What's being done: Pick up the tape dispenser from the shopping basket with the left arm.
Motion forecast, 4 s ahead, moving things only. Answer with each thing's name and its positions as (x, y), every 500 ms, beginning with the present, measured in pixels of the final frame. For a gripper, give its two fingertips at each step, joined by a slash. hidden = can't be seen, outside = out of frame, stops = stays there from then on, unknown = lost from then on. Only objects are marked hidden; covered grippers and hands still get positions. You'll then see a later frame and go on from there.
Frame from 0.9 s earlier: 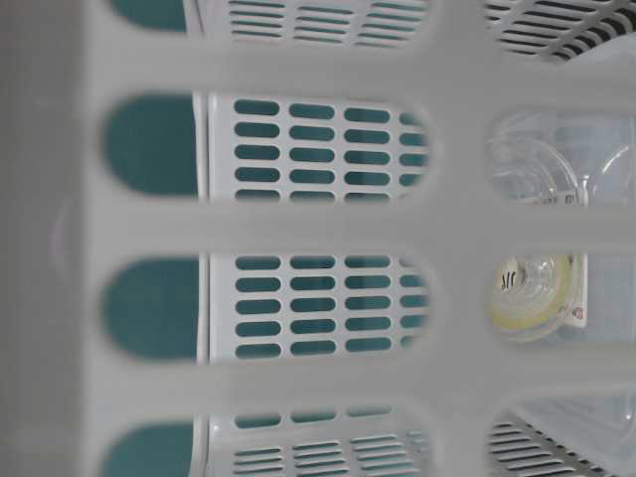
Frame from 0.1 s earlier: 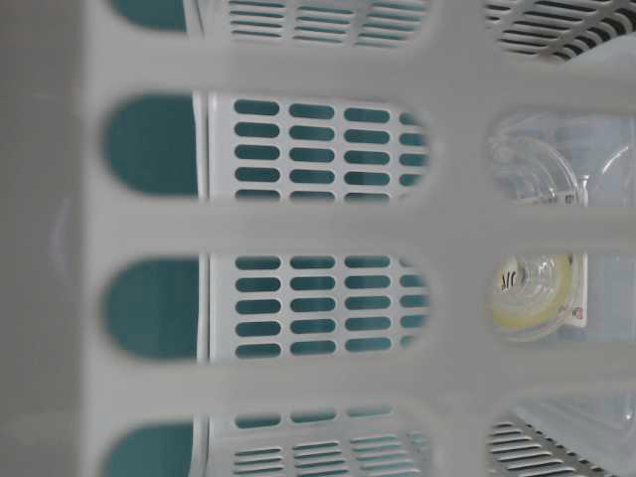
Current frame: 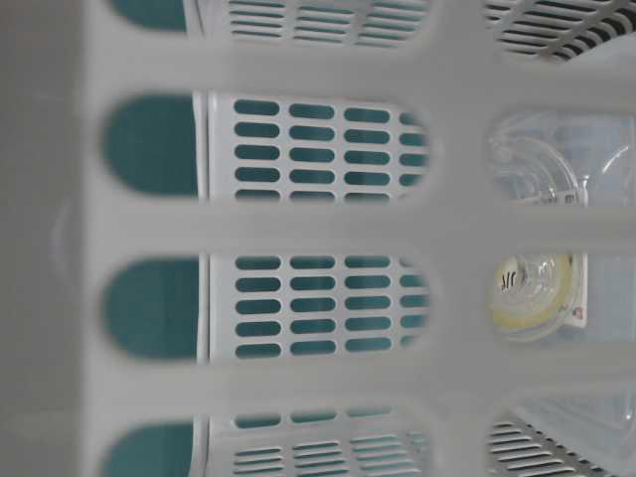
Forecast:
clear tape dispenser: (519, 238) (519, 238) (519, 238) (519, 238) (143, 198) hidden hidden hidden hidden
black robot gripper: outside (250, 294)/(237, 279) (411, 288)/(380, 271) (550, 286)/(505, 271) (154, 257)/(148, 245) outside outside outside outside

